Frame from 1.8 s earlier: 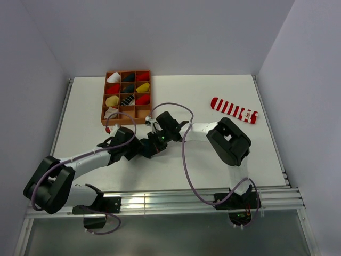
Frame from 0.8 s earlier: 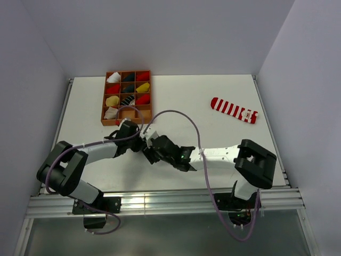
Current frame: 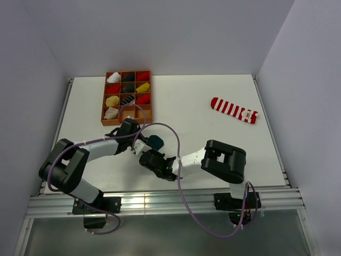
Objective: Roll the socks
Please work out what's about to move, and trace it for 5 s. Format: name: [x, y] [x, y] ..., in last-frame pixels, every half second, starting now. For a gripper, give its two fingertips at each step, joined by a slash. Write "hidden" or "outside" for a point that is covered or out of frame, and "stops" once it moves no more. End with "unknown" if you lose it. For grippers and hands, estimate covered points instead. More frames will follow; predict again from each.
dark teal sock: [153, 143] [149, 145] [147, 145] [144, 147] [143, 149] [145, 148] [149, 148] [151, 146] [151, 146] [149, 146] [146, 147]
robot's left gripper: [148, 145]/[149, 144] [142, 147]/[148, 143] [132, 153]/[142, 145] [130, 154]/[138, 145] [135, 149]/[142, 140] [139, 146]/[142, 143] [144, 145]/[146, 143] [146, 146]/[149, 143] [147, 145]/[150, 142] [142, 146]/[148, 141] [136, 148]/[143, 142]
robot's right gripper: [152, 151]/[152, 151] [152, 150]/[152, 150] [150, 149]/[150, 149] [147, 151]/[147, 151] [147, 153]/[147, 153] [148, 153]/[148, 153] [150, 150]/[157, 146] [147, 157]/[153, 150] [151, 152]/[152, 152] [151, 151]/[151, 151] [147, 151]/[147, 151]

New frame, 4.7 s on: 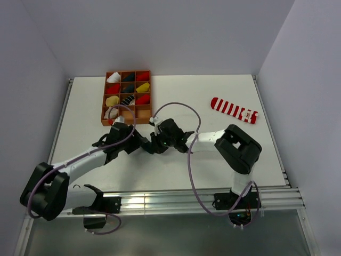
dark teal sock: [148, 146] [145, 147] [142, 148] [142, 148] [146, 144] [149, 144] [142, 145] [136, 142] [132, 131] [127, 120] [125, 112]
robot's left gripper: [139, 146]/[146, 140] [132, 155]/[139, 148] [134, 153]/[141, 145] [136, 149]/[143, 142] [143, 143]/[147, 140] [146, 141]/[149, 140] [144, 143]/[148, 142] [134, 128]/[138, 129] [125, 107]/[129, 108] [130, 103]/[134, 105] [126, 105]/[130, 107]
robot's right gripper: [151, 150]/[151, 150] [146, 152]/[146, 152] [144, 152]/[145, 152] [143, 153]/[143, 153] [145, 149]/[147, 150] [160, 144]/[166, 143] [171, 142]/[177, 140] [184, 135]/[191, 133] [197, 132]/[209, 130] [200, 132]/[215, 130] [200, 132]/[215, 131]

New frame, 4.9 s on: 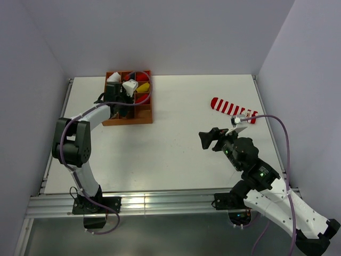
robot's left gripper: [127, 104]/[131, 106] [127, 108]/[131, 110] [128, 109]/[131, 111] [129, 111]/[132, 113] [128, 111]/[132, 113] [125, 105]/[133, 109] [126, 111]/[132, 113] [126, 112]/[133, 115] [124, 102]/[134, 105] [121, 99]/[125, 100] [124, 106]/[127, 107]

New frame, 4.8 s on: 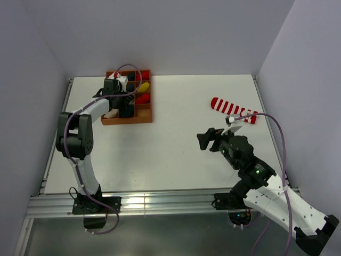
red and white striped sock: [234, 110] [234, 110] [234, 110] [234, 110] [234, 110] [234, 110] [232, 110] [231, 109] [231, 109] [223, 116] [210, 128]
robot's left gripper: [123, 106]/[127, 106] [126, 109]/[128, 109] [123, 109]/[130, 110] [116, 97]/[128, 97] [87, 102]/[107, 96] [96, 124]/[115, 118] [100, 124]/[119, 119] stops
robot's right gripper: [198, 134]/[213, 132] [197, 134]/[212, 133] [197, 135]/[212, 133] [200, 128]/[217, 128] [217, 108]/[234, 115] [244, 114]/[255, 123] [241, 117]/[250, 125] [224, 110]/[235, 116] [233, 104]/[242, 110] [221, 119]/[229, 126] [198, 121]/[208, 124]

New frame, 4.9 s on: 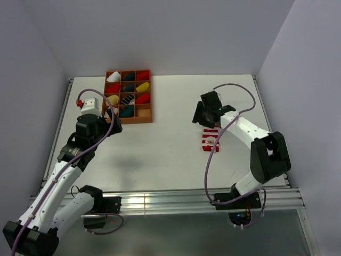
red and white striped sock: [211, 128] [202, 132] [194, 135] [185, 139] [175, 137] [172, 138] [172, 137] stops
robot's left gripper: [101, 125]/[120, 120] [102, 125]/[120, 121] [101, 125]/[120, 121] [101, 126]/[119, 121] [101, 126]/[119, 122] [101, 127]/[119, 122] [100, 127]/[118, 122] [100, 127]/[118, 122] [100, 127]/[118, 122] [100, 127]/[118, 122] [108, 129]/[125, 124]
robot's right gripper: [194, 121]/[204, 125] [204, 134]/[212, 135] [173, 138]/[181, 140] [182, 147]/[188, 146] [164, 149]/[168, 149] [158, 150]/[167, 144] [157, 158]/[163, 148] [162, 160]/[166, 150] [161, 155]/[164, 148] [161, 152]/[161, 152] [163, 152]/[163, 152]

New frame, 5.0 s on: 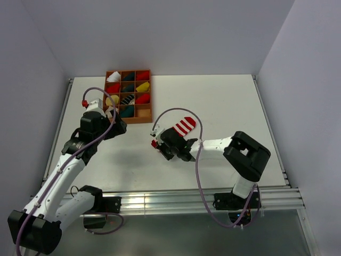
robot's left gripper: [109, 129]/[125, 124] [128, 142]/[142, 135] [137, 148]/[149, 139] [144, 145]/[153, 138] [150, 141]/[150, 141] [147, 143]/[147, 143] [147, 144]/[147, 144] [147, 145]/[147, 145] [148, 143]/[148, 143] [149, 144]/[149, 144] [147, 148]/[147, 148]
robot's right gripper: [162, 153]/[162, 153] [157, 154]/[157, 154] [156, 154]/[156, 154] [157, 154]/[157, 154] [156, 154]/[156, 154] [152, 158]/[156, 154] [151, 156]/[157, 151] [148, 156]/[154, 151] [150, 157]/[154, 153] [151, 154]/[155, 151] [153, 155]/[153, 155]

